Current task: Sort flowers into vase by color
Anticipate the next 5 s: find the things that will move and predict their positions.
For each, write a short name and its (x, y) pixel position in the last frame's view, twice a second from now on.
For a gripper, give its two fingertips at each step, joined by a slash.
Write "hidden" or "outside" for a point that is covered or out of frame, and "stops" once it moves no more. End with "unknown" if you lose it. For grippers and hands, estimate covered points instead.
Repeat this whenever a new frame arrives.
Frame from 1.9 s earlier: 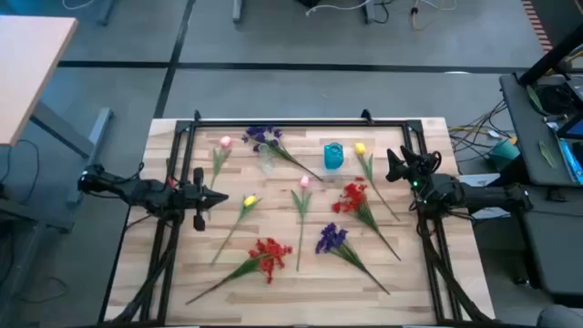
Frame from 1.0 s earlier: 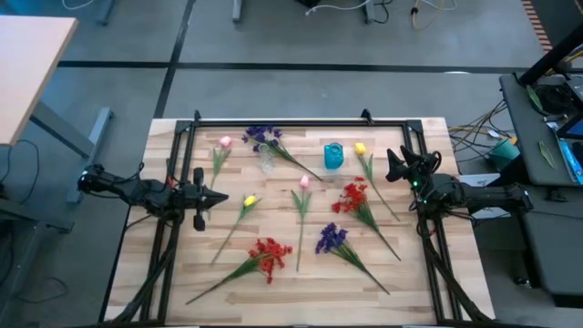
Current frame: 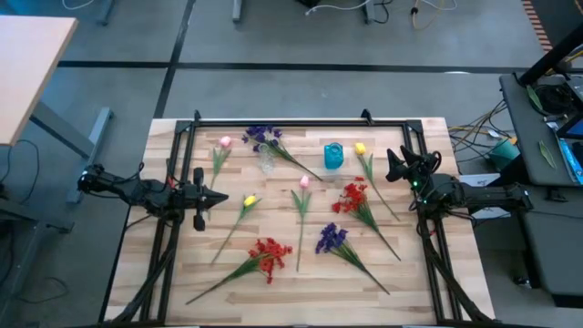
robot's left gripper: (228, 197)/(228, 197) (228, 197)/(228, 197) (216, 178)/(216, 178) (211, 166)/(211, 166) (216, 176)/(216, 176) (231, 192)/(231, 192) (234, 194)/(234, 194) stops
robot's right gripper: (386, 151)/(399, 147) (384, 152)/(396, 148) (371, 189)/(368, 176) (360, 202)/(369, 191) (371, 233)/(383, 221) (355, 235)/(364, 221) (348, 246)/(359, 232) (348, 261)/(359, 246) (345, 266)/(357, 251) (343, 263)/(351, 253) (345, 260)/(347, 258)

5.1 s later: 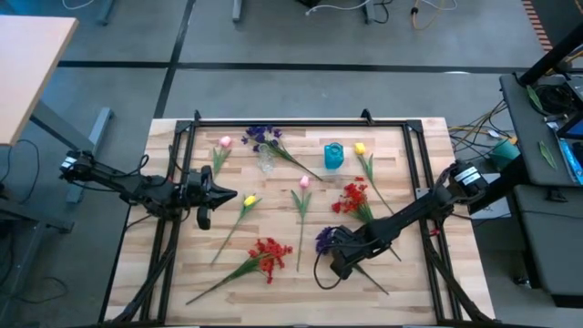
purple flower bunch: (343, 252) (314, 225) (297, 167) (281, 128) (268, 128) (268, 127) (267, 127) (266, 128) (263, 135) (266, 139) (267, 142)
robot's left gripper: (237, 194)/(237, 194) (237, 194)/(237, 194) (236, 202)/(236, 202) (229, 202)/(229, 202) (229, 202)/(229, 202) (229, 203)/(229, 203) (229, 203)/(229, 203) (229, 203)/(229, 203) (229, 202)/(229, 202) (230, 201)/(230, 201) (236, 206)/(236, 211)
robot's right gripper: (344, 260)/(345, 259) (312, 233)/(312, 233) (279, 161)/(279, 160) (271, 124)/(271, 123) (262, 121)/(262, 121) (262, 122)/(262, 121) (262, 122)/(262, 122) (261, 125)/(262, 123) (260, 136)/(265, 127) (266, 144)/(275, 129) (278, 150)/(288, 133)

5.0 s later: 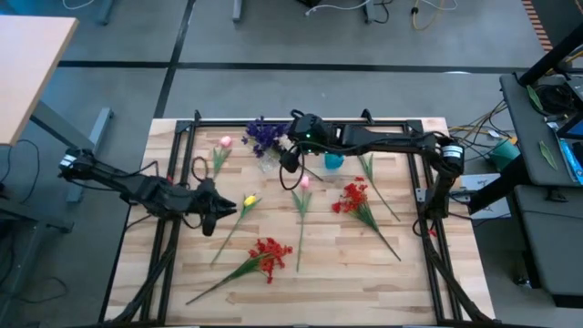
yellow tulip: (239, 221) (239, 221) (239, 221) (247, 223) (256, 225) (265, 225) (279, 222) (298, 205) (324, 166) (351, 128) (346, 130)
robot's left gripper: (236, 206)/(236, 211) (236, 212)/(241, 224) (241, 217)/(244, 224) (241, 219)/(242, 221) (249, 224)/(249, 224) (267, 228)/(267, 228) (285, 226)/(285, 226) (281, 218)/(281, 228) (257, 203)/(260, 216) (248, 197)/(253, 209) (248, 196)/(253, 208)
robot's right gripper: (278, 150)/(288, 133) (310, 163)/(321, 147) (311, 185)/(321, 167) (312, 208)/(319, 187) (316, 220)/(322, 197) (285, 233)/(288, 207) (279, 228)/(280, 208) (281, 218)/(281, 217) (321, 152)/(321, 152) (343, 118)/(343, 118) (336, 122)/(336, 122)

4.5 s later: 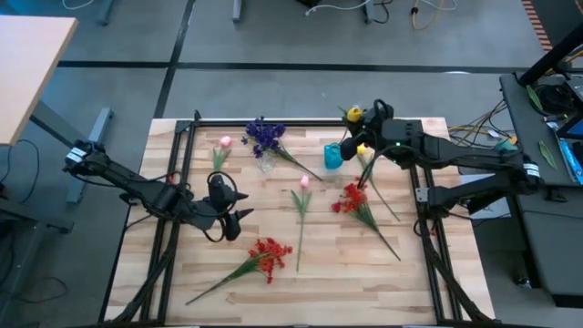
yellow tulip: (351, 128) (346, 130) (341, 133) (341, 138) (347, 143) (349, 146) stops
pink tulip: (218, 168) (218, 168) (218, 168) (218, 168) (218, 168) (218, 168) (219, 168) (219, 163) (214, 142) (209, 151) (232, 178)
robot's left gripper: (248, 197)/(253, 209) (248, 196)/(253, 208) (244, 193)/(250, 204) (236, 186)/(244, 197) (218, 172)/(230, 180) (211, 165)/(223, 171) (211, 165)/(222, 172) (216, 169)/(216, 170) (214, 149)/(214, 149) (211, 155)/(211, 155) (238, 188)/(238, 188)
robot's right gripper: (343, 118)/(343, 118) (336, 122)/(336, 122) (335, 125)/(338, 123) (334, 132)/(346, 123) (338, 138)/(353, 126) (337, 142)/(351, 129) (337, 142)/(350, 130) (335, 147)/(347, 134) (333, 150)/(345, 137) (324, 156)/(333, 137) (320, 186)/(322, 161)

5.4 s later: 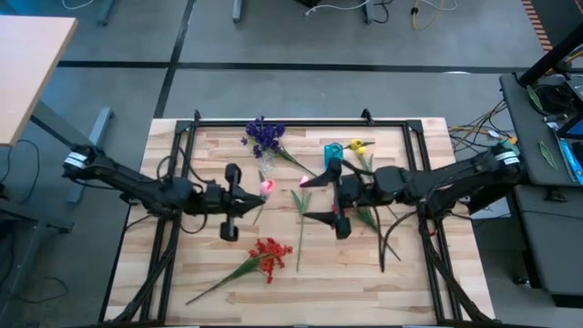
pink tulip: (263, 194) (289, 207) (303, 212) (313, 193) (339, 151) (343, 128) (339, 126) (343, 134) (347, 140) stops
red flower bunch: (252, 264) (252, 264) (252, 264) (252, 264) (252, 264) (252, 264) (252, 264) (252, 264) (252, 264) (254, 264) (265, 260)
robot's left gripper: (266, 201)/(266, 201) (289, 211)/(289, 211) (301, 215)/(301, 215) (296, 210)/(296, 224) (271, 208)/(272, 226) (255, 210)/(257, 226) (248, 221)/(251, 238) (245, 236)/(248, 258) (236, 253)/(239, 275) (234, 264)/(236, 281) (231, 270)/(231, 271)
robot's right gripper: (303, 213)/(301, 186) (292, 221)/(289, 194) (292, 219)/(290, 199) (297, 207)/(297, 206) (334, 140)/(334, 140) (335, 120)/(335, 119) (333, 120)/(335, 118) (333, 127)/(344, 117) (330, 134)/(345, 119) (328, 134)/(342, 118) (325, 151)/(337, 132)

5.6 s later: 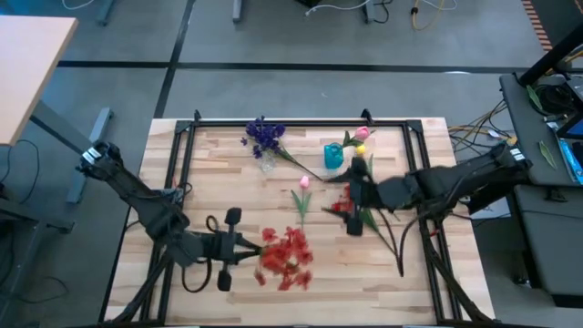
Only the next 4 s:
red flower bunch: (278, 256) (288, 233) (291, 214) (293, 180) (296, 133) (296, 121) (296, 121) (293, 122) (289, 124)
robot's left gripper: (264, 252)/(264, 252) (285, 224)/(285, 224) (287, 219)/(287, 222) (257, 171)/(262, 187) (246, 158)/(253, 172) (254, 148)/(261, 161) (261, 143)/(269, 155) (265, 146)/(270, 153) (266, 147)/(269, 152)
robot's right gripper: (322, 208)/(325, 183) (295, 235)/(294, 209) (275, 222)/(275, 206) (278, 172)/(278, 172) (283, 128)/(283, 127) (282, 122)/(282, 121) (282, 122)/(282, 122) (280, 126)/(280, 125) (276, 124)/(276, 124)

